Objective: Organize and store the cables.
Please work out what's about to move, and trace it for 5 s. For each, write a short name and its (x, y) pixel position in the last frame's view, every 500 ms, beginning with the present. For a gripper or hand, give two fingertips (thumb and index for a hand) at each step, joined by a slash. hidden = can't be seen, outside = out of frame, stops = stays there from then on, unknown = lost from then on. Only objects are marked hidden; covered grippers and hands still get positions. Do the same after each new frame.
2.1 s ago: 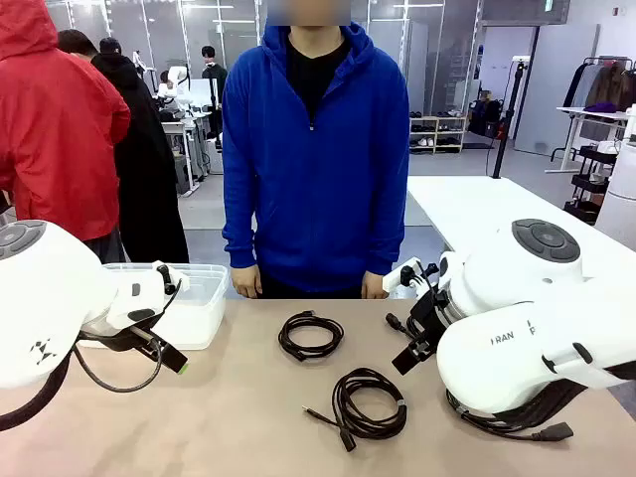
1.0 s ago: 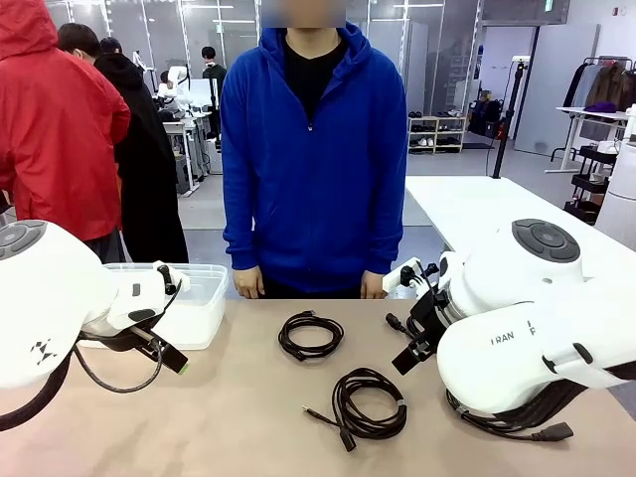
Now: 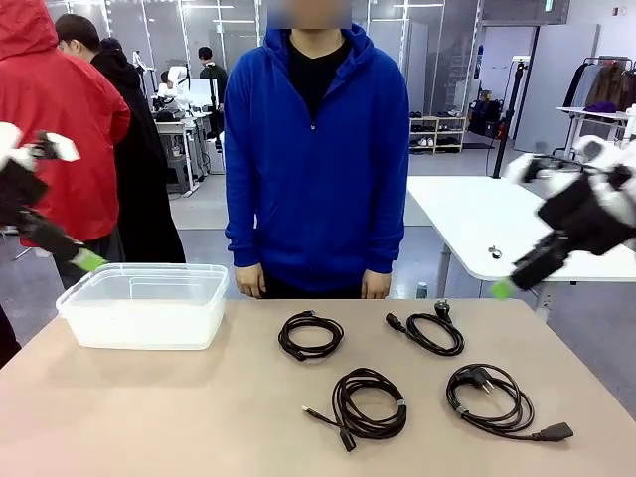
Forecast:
black power cord with small socket: (430, 330) (430, 330) (430, 330) (430, 330) (430, 330) (425, 325) (413, 287) (399, 221) (407, 192) (444, 187) (459, 177)
hand on the left: (264, 290)/(258, 297) (265, 288)/(260, 296) (267, 287)/(262, 295) (275, 284)/(270, 291) (285, 278)/(280, 284) (284, 273)/(278, 280) (290, 279)/(287, 287) (347, 242)/(348, 253) (408, 189)/(411, 200) (454, 190)/(455, 200) (482, 222)/(484, 227)
hand on the right: (363, 295)/(370, 299) (364, 294)/(371, 298) (366, 294)/(373, 298) (392, 292)/(398, 297) (438, 297)/(448, 305) (445, 331)/(461, 337) (429, 281)/(441, 283) (404, 207)/(414, 208) (415, 181)/(424, 185) (444, 180)/(457, 182) (457, 170)/(472, 166)
robot's left gripper: (97, 268)/(78, 250) outside outside stops
robot's right gripper: (517, 270)/(495, 292) outside outside outside outside outside outside outside outside outside/(624, 322) (549, 317)/(525, 342)

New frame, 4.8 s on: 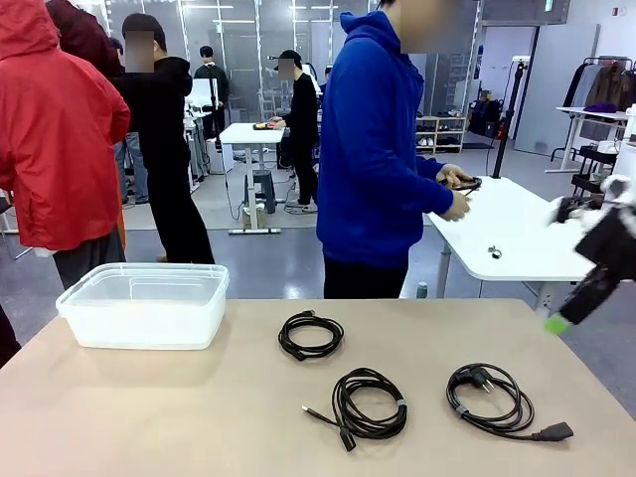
black power cord with large socket: (500, 402) (500, 402) (500, 402) (500, 402) (500, 402) (500, 402) (500, 402) (499, 401) (504, 378) (505, 381) (492, 364)
black power cord with small socket: (458, 187) (459, 167) (455, 169) (448, 170) (424, 167) (393, 170) (367, 177) (391, 182) (407, 186) (412, 183) (411, 184)
hand on the left: (469, 200)/(467, 210) (496, 246)/(501, 245) (493, 239)/(499, 239) (473, 176)/(477, 185) (439, 153)/(442, 164) (398, 159)/(402, 168) (362, 167)/(369, 175) (386, 172)/(394, 179) (416, 170)/(422, 179) (427, 168)/(431, 177) (422, 166)/(427, 176)
hand on the right: (455, 180)/(471, 179) (458, 161)/(472, 154) (455, 165)/(468, 159) (458, 161)/(467, 162) (438, 155)/(448, 161) (404, 159)/(407, 170) (376, 168)/(372, 178) (399, 171)/(396, 180) (423, 172)/(423, 181) (432, 171)/(428, 181) (429, 170)/(427, 181)
robot's right gripper: (575, 305)/(555, 328) (529, 353)/(499, 378) (518, 406)/(484, 426) (492, 406)/(457, 423) (473, 407)/(439, 424) (459, 424)/(456, 426) (465, 420)/(461, 422) (468, 413)/(460, 417) (479, 371)/(471, 375) (480, 378)/(472, 382) (477, 374)/(469, 378)

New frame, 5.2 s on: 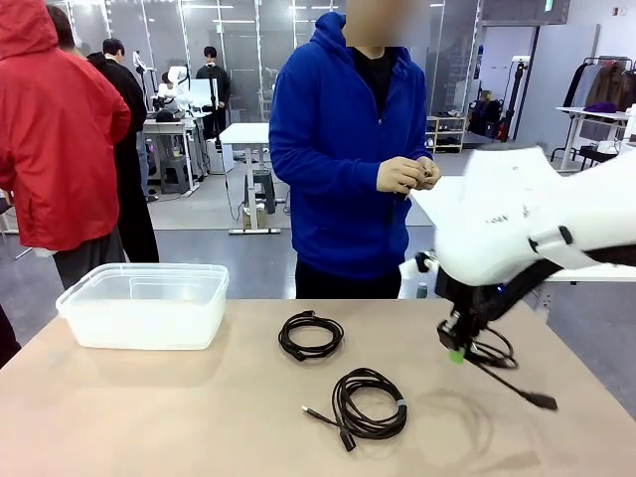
black power cord with large socket: (486, 356) (404, 356) (321, 356) (285, 361) (279, 371) (277, 373) (277, 381) stops
hand on the left: (418, 165)/(424, 176) (418, 166)/(424, 176) (418, 167)/(423, 176) (416, 165)/(421, 174) (413, 163)/(420, 171) (412, 161)/(419, 170) (411, 160)/(418, 168) (409, 158)/(416, 167) (413, 161)/(413, 169) (416, 164)/(410, 171) (412, 166)/(406, 174)
robot's right gripper: (461, 350)/(454, 356) (393, 306)/(388, 312) (305, 320)/(301, 327) (255, 351)/(252, 359) (254, 381)/(251, 389) (262, 380)/(253, 399) (262, 372)/(250, 397) (279, 340)/(261, 366) (348, 317)/(329, 340) (445, 295)/(439, 319) (539, 315)/(546, 354)

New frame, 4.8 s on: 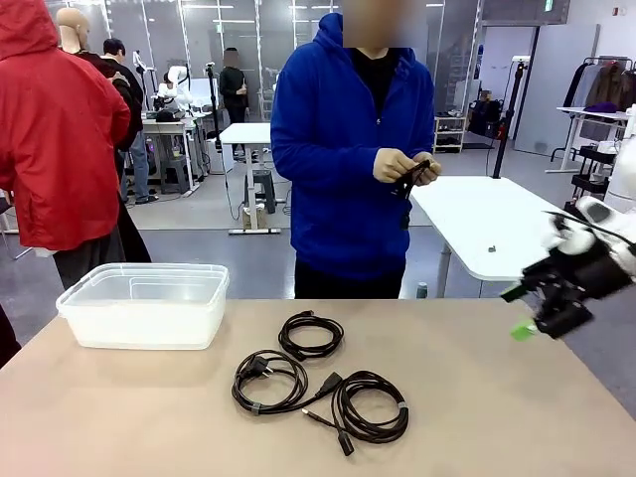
black power cord with small socket: (408, 185) (405, 187) (405, 187) (404, 187) (402, 190) (390, 191) (370, 190) (341, 202) (388, 218) (412, 248) (464, 305)
hand on the left: (414, 164)/(408, 172) (409, 170)/(403, 178) (411, 175)/(404, 182) (412, 180)/(405, 185) (413, 175)/(407, 183) (403, 175)/(396, 185) (378, 182)/(368, 192) (348, 195)/(350, 205) (381, 207)/(385, 216) (383, 237)/(387, 251) (351, 269)/(349, 276)
hand on the right: (422, 163)/(425, 173) (416, 164)/(420, 174) (416, 166)/(415, 176) (417, 168)/(412, 177) (417, 169)/(413, 178) (405, 172)/(401, 181) (377, 179)/(371, 190) (351, 196)/(354, 203) (393, 212)/(381, 233) (415, 245)/(405, 252) (460, 297)/(449, 298)
robot's left gripper: outside outside outside outside (60, 277)/(70, 242) (129, 339)/(152, 302) (138, 341)/(159, 304) (166, 353)/(186, 315) (222, 396)/(236, 358) (242, 415)/(251, 377) (249, 422)/(257, 384)
robot's right gripper: (508, 302)/(515, 335) (573, 311)/(574, 349) stops

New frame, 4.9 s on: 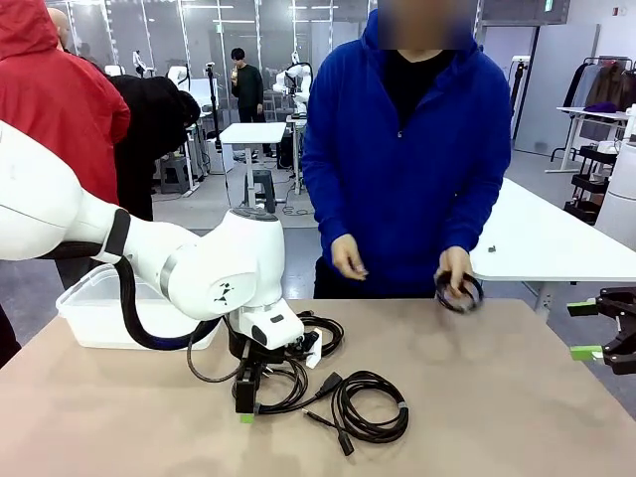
black power cord with large socket: (277, 383) (277, 383) (277, 383) (276, 381) (268, 359) (258, 315) (228, 271) (184, 257) (159, 252) (146, 247) (132, 269)
black power cord with small socket: (458, 292) (489, 355) (494, 381) stops
small coiled black cable: (311, 336) (311, 336) (311, 336) (311, 336) (311, 336) (311, 336) (311, 336) (311, 336) (311, 336) (313, 330) (323, 298)
hand on the left: (363, 271)/(362, 278) (304, 261)/(300, 267) (320, 275)/(316, 281) (316, 289)/(310, 295) (304, 295)/(299, 301) (305, 295)/(299, 301) (312, 294)/(306, 300) (304, 297)/(296, 300) (298, 308)/(288, 311) (315, 315)/(306, 325) (336, 277)/(330, 288)
hand on the right: (456, 286)/(446, 289) (477, 340)/(459, 335) (468, 333)/(498, 344) (428, 291)/(433, 300) (407, 265)/(407, 271) (407, 269)/(409, 274) (412, 279)/(414, 284) (421, 285)/(421, 292) (420, 285)/(420, 291) (405, 278)/(407, 284) (398, 270)/(403, 280)
robot's left gripper: (247, 421)/(255, 383) (255, 429)/(261, 391) (256, 418)/(258, 406) (258, 413)/(259, 404) (250, 385)/(253, 378) (235, 310)/(238, 303) (205, 275)/(209, 269) (145, 267)/(148, 260) (148, 271)/(151, 264) (119, 250)/(122, 244) (99, 272)/(101, 265)

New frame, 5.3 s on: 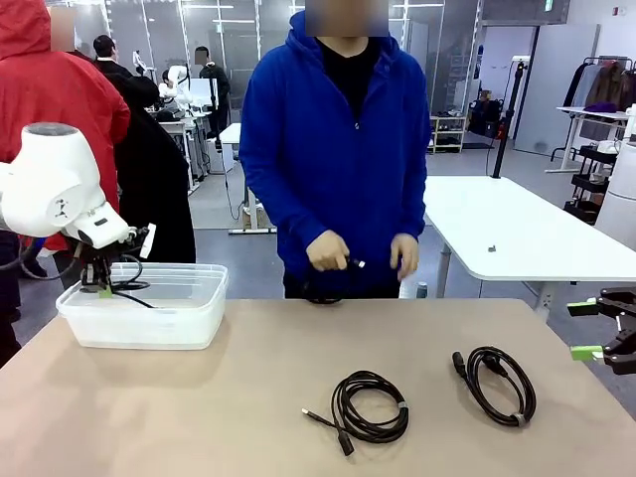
black power cord with large socket: (123, 282) (129, 301) (136, 313) stops
small coiled black cable: (329, 279) (358, 234) (370, 207) (370, 216) (371, 214) (385, 210) (418, 198) (458, 184) (472, 190) (484, 202) (492, 212)
hand on the left: (348, 254)/(344, 266) (364, 217)/(362, 230) (366, 201)/(362, 213) (361, 220)/(357, 227) (363, 214)/(360, 223) (383, 213)/(378, 220) (426, 227)/(420, 232) (477, 252)/(471, 256) (488, 254)/(494, 253) (484, 238)/(486, 240) (485, 207)/(478, 215)
hand on the right: (394, 265)/(401, 277) (381, 211)/(378, 222) (394, 214)/(381, 220) (389, 217)/(377, 225) (383, 211)/(383, 223) (391, 203)/(395, 215) (421, 186)/(425, 193) (461, 167)/(467, 164) (469, 174)/(476, 170) (481, 185)/(491, 180) (491, 193)/(502, 187)
robot's left gripper: (104, 292)/(106, 286) (103, 310)/(110, 285) (101, 303)/(109, 275) (103, 303)/(111, 275) (102, 303)/(111, 275) (102, 303)/(111, 275) (98, 300)/(106, 274) (83, 275)/(85, 257) (59, 299)/(59, 279) (22, 316)/(24, 287) outside

